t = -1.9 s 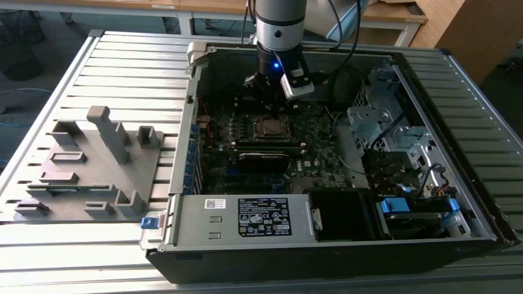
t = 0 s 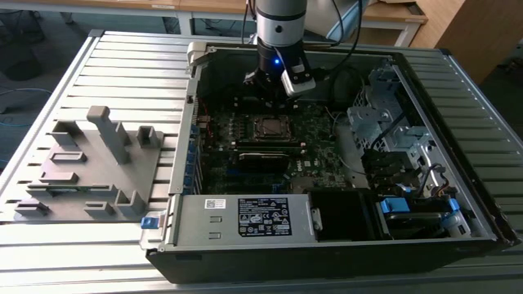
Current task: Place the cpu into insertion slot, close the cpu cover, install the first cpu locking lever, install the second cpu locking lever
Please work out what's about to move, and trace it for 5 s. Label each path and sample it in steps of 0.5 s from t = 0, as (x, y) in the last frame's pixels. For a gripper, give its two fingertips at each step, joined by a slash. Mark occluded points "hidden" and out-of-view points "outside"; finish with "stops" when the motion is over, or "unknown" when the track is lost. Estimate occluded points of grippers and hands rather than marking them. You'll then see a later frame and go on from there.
gripper: (276, 115)/(276, 115) (276, 115)/(276, 115) (276, 116)/(276, 116) (277, 119)/(276, 119) (277, 122)/(277, 122) (277, 123)/(277, 123) (277, 123)/(277, 123) (277, 125)/(277, 125) (278, 127)/(278, 127) stops

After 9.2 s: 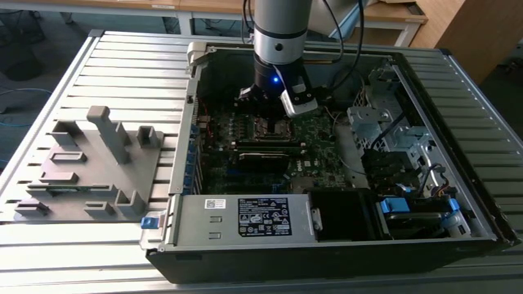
gripper: (272, 131)/(272, 131) (272, 131)/(272, 131) (271, 131)/(271, 131) (269, 131)/(269, 131) (265, 132)/(265, 132) stops

